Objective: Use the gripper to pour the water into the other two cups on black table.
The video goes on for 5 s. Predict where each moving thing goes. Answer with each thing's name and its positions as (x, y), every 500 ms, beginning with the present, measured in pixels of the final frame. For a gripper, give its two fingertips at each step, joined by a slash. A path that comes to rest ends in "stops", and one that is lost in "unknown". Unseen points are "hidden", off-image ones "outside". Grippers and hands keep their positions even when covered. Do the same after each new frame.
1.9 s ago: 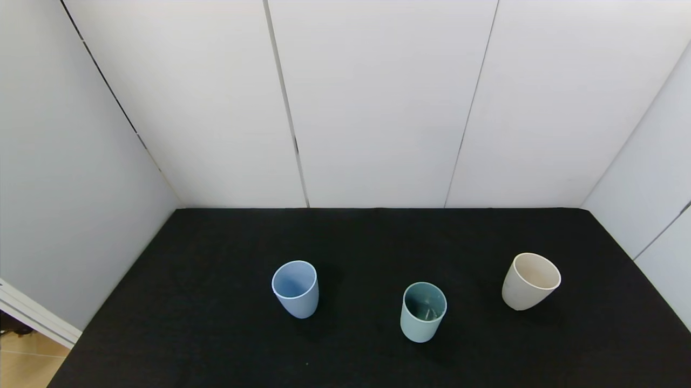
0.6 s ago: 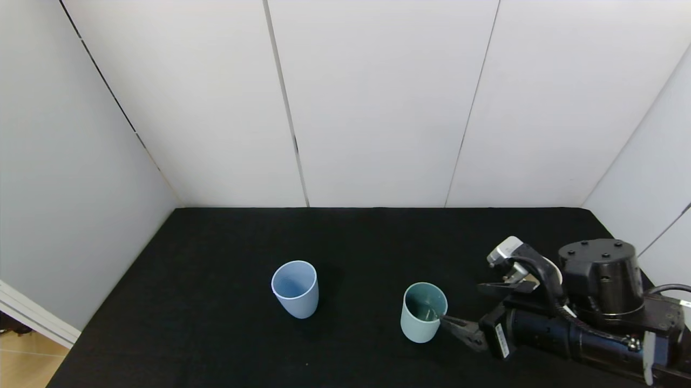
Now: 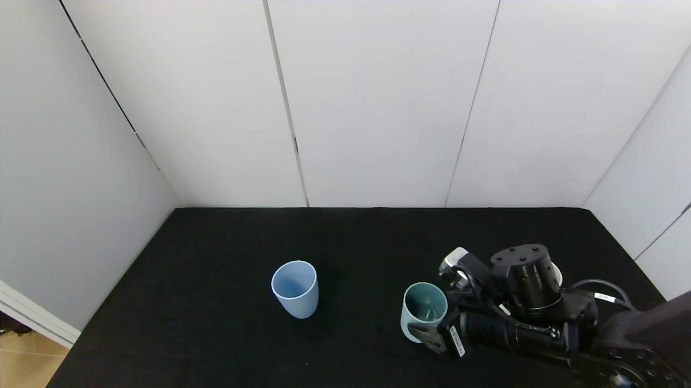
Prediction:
teal cup: (423, 311) (423, 311) (423, 311) (424, 311) (431, 299) (459, 270) (526, 235) (589, 206) (622, 208) (618, 224) (611, 237)
robot's right gripper: (412, 326)/(446, 296) (398, 323)/(433, 295) (397, 326)/(433, 299) (400, 324)/(433, 299) (406, 309)/(433, 292) (434, 273)/(463, 260) (510, 231)/(543, 221) (561, 213)/(600, 199) (596, 216)/(636, 195) (593, 242)/(627, 215) (594, 252)/(623, 222)

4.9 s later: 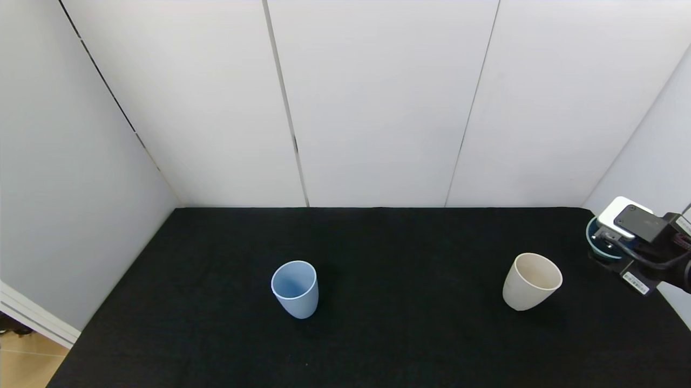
teal cup: (613, 237) (605, 235) (597, 234) (587, 233) (578, 233) (573, 231) (571, 230) (570, 229) (566, 228) (546, 221) (500, 213)
robot's right gripper: (595, 253)/(625, 223) (594, 248)/(623, 217) (589, 242)/(611, 209) (580, 243)/(595, 210) (572, 241)/(585, 208) (572, 239)/(582, 206) (572, 238)/(580, 204) (572, 238)/(579, 205) (567, 239)/(576, 205) (534, 235)/(559, 206) (483, 214)/(513, 185)

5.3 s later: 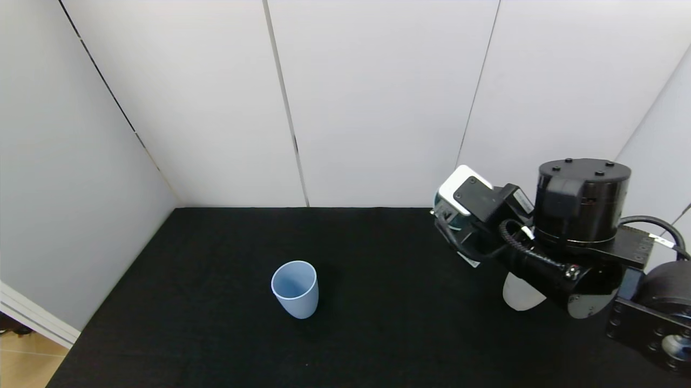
teal cup: (460, 216) (393, 217) (345, 230) (333, 232) (333, 229) (330, 221) (324, 208) (319, 202) (319, 202) (321, 204) (333, 214)
robot's right gripper: (441, 220)/(471, 190) (381, 229)/(410, 200) (338, 249)/(362, 219) (329, 245)/(346, 213) (326, 241)/(338, 209) (330, 235)/(335, 202) (323, 215)/(324, 183) (320, 217)/(319, 187) (320, 217)/(317, 187) (321, 215)/(317, 184) (330, 224)/(331, 192)

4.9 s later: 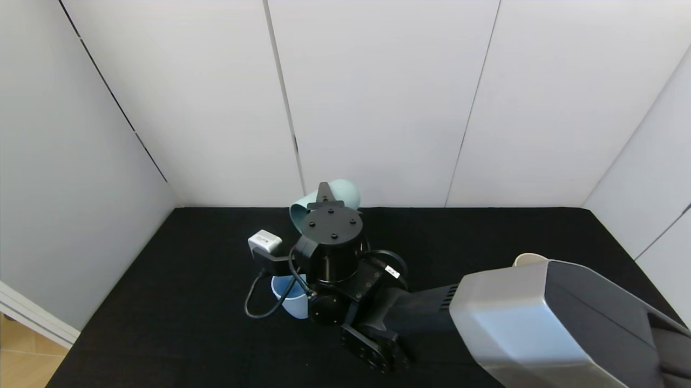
teal cup: (326, 206) (351, 237) (389, 279) (423, 275) (439, 281) (425, 297) (424, 306) stops
robot's right gripper: (326, 218)/(324, 187) (348, 247)/(359, 214) (368, 293)/(396, 260) (396, 283)/(431, 265) (414, 285)/(447, 271) (404, 299)/(435, 286) (403, 310)/(433, 297) (402, 313)/(434, 299) (400, 306)/(439, 289) (419, 269)/(465, 253) (462, 244)/(515, 227)

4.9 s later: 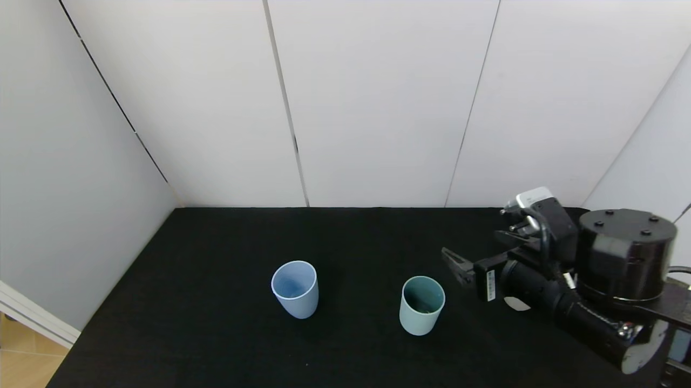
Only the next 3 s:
robot's right gripper: (447, 252)/(498, 235) (512, 216)/(573, 201) (547, 205)/(612, 183) (646, 249)/outside outside outside outside

